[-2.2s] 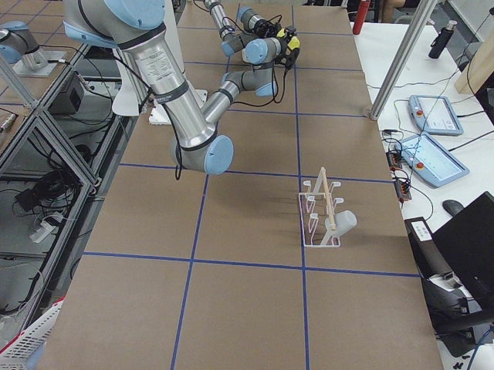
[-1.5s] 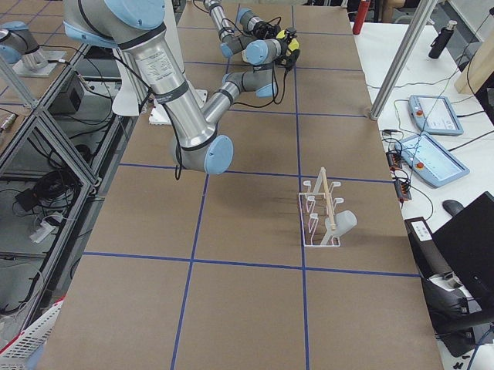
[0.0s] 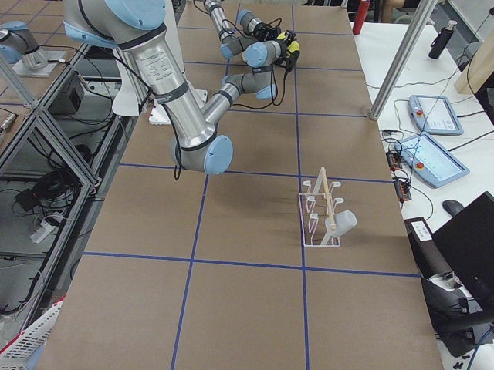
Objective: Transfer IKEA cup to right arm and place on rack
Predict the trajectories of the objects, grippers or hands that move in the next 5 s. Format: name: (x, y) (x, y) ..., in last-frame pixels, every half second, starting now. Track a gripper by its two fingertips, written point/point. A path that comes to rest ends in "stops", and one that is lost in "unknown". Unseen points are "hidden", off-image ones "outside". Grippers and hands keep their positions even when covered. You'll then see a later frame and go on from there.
yellow cup: (289, 43) (298, 53) (308, 63) (318, 74) (335, 98) (350, 124) (360, 154) (366, 178) (360, 186) (354, 191) (347, 196)
robot's left gripper: (282, 50)/(283, 50) (279, 55)/(284, 43) (277, 57)/(284, 39) (281, 57)/(284, 40) (284, 56)/(286, 43) (284, 51)/(286, 45) stops
robot's right gripper: (295, 39)/(288, 53) (296, 40)/(290, 54) (305, 43)/(300, 58) (322, 67)/(320, 83) (338, 93)/(338, 108) (355, 116)/(354, 131) (367, 145)/(366, 160) (370, 172)/(370, 187) (363, 179)/(364, 194) (353, 183)/(355, 199) (349, 188)/(351, 203)

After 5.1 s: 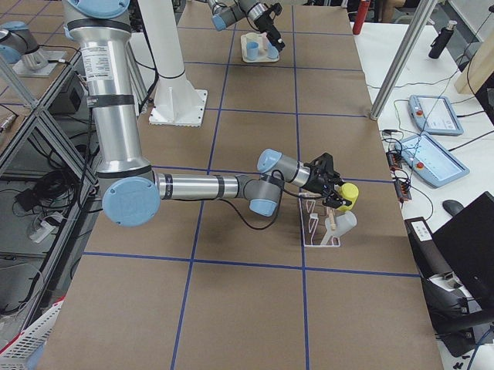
yellow cup: (346, 197) (344, 197) (341, 200) (337, 204) stops
robot's left gripper: (282, 51)/(284, 47) (282, 51)/(284, 47) (282, 51)/(284, 47) (282, 51)/(284, 47) (282, 50)/(284, 46) (283, 43)/(286, 41) (282, 23)/(284, 25) (278, 18)/(278, 23) (275, 22)/(274, 28) stops
robot's right gripper: (349, 188)/(351, 203) (347, 188)/(349, 203) (345, 188)/(347, 206) (345, 186)/(348, 206) (355, 172)/(360, 194) (352, 130)/(356, 152) (328, 102)/(328, 124) (316, 86)/(314, 109) (312, 84)/(310, 106) stops

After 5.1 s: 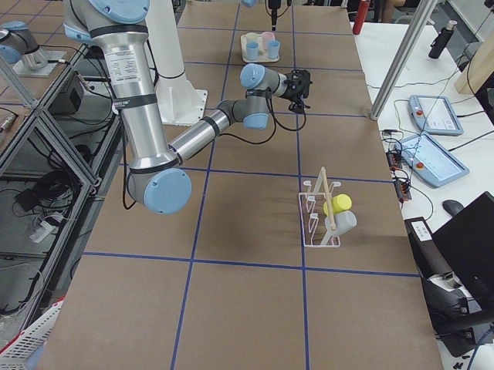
pink cup: (268, 40) (268, 40) (268, 40) (270, 35) (280, 27) (297, 17) (309, 25) (307, 31) (303, 36) (300, 41) (298, 42)
robot's left gripper: (274, 24)/(274, 30) (271, 28)/(270, 34) (270, 31)/(269, 36) (269, 33)/(269, 33) (275, 15)/(275, 15) (295, 8)/(295, 9) (306, 21)/(306, 21) (304, 42)/(304, 42) (303, 45)/(303, 45) (294, 45)/(295, 45) (293, 43)/(294, 43)
robot's right gripper: (311, 84)/(309, 107) (311, 84)/(309, 107) (311, 85)/(309, 107) (311, 86)/(309, 108) (311, 85)/(309, 107) (310, 86)/(308, 108) (309, 86)/(305, 108) (296, 73)/(292, 95) (284, 60)/(279, 80) (286, 50)/(280, 70) (292, 44)/(285, 64)

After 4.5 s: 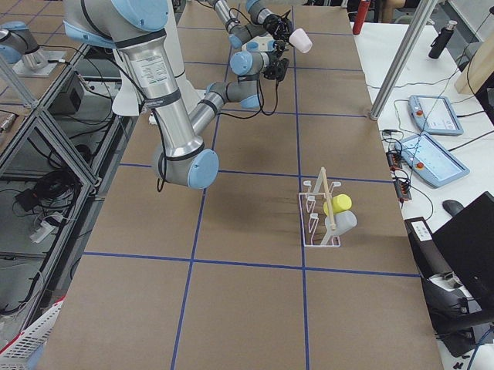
pink cup: (300, 41) (298, 43) (296, 44) (293, 46) (290, 48) (287, 50) (286, 50) (290, 52) (296, 55) (306, 62) (324, 79)
robot's left gripper: (294, 45)/(295, 45) (293, 43)/(294, 43) (290, 48)/(290, 48) (286, 52)/(286, 52) (283, 54)/(283, 54) (279, 56)/(280, 56) (278, 58)/(278, 57) (276, 58)/(278, 55) (271, 61)/(282, 44) (273, 61)/(283, 43) (279, 60)/(286, 43)
robot's right gripper: (286, 50)/(280, 70) (292, 44)/(285, 64) (293, 45)/(286, 65) (294, 44)/(287, 64) (295, 43)/(288, 63) (295, 44)/(288, 63) (295, 44)/(288, 64) (296, 49)/(291, 64) (300, 53)/(296, 67) (316, 55)/(312, 69) (336, 65)/(333, 82)

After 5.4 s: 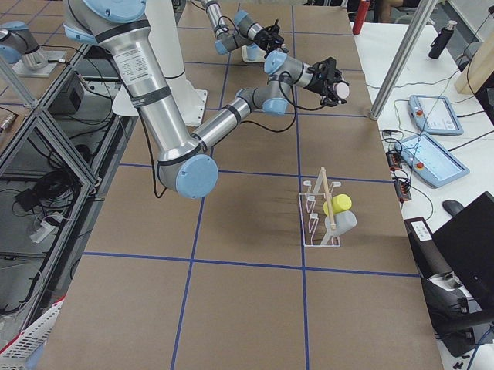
pink cup: (338, 92) (346, 114) (353, 136) (356, 152) (356, 166) (350, 172) (346, 178) (343, 181) (341, 182) (338, 184) (336, 188)
robot's left gripper: (282, 66)/(287, 52) (284, 59)/(288, 54) (282, 41)/(286, 41) (280, 34)/(284, 36) stops
robot's right gripper: (347, 85)/(345, 101) (358, 111)/(356, 124) (366, 131)/(363, 142) (373, 149)/(369, 160) (371, 161)/(367, 172) (364, 166)/(360, 176) (360, 174)/(356, 184) (356, 176)/(352, 186) (352, 178)/(349, 187) (352, 178)/(348, 188) (353, 170)/(348, 183)

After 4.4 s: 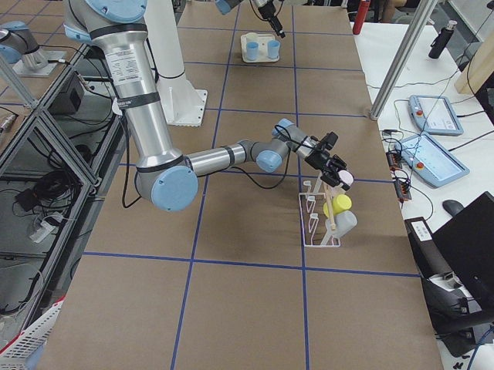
robot's left gripper: (280, 35)/(284, 37) (280, 35)/(284, 37) (280, 34)/(283, 36) (279, 26)/(281, 30) (268, 17)/(268, 22) (260, 21)/(260, 27) (258, 23)/(258, 29) (254, 26)/(254, 33) (251, 30)/(251, 37) (250, 35)/(250, 37) (250, 31)/(250, 31)
robot's right gripper: (352, 179)/(348, 189) (352, 172)/(347, 186) (356, 161)/(354, 173) (354, 139)/(353, 154) (330, 113)/(329, 131) (307, 90)/(304, 110) (296, 77)/(291, 98) (294, 77)/(289, 98) stops

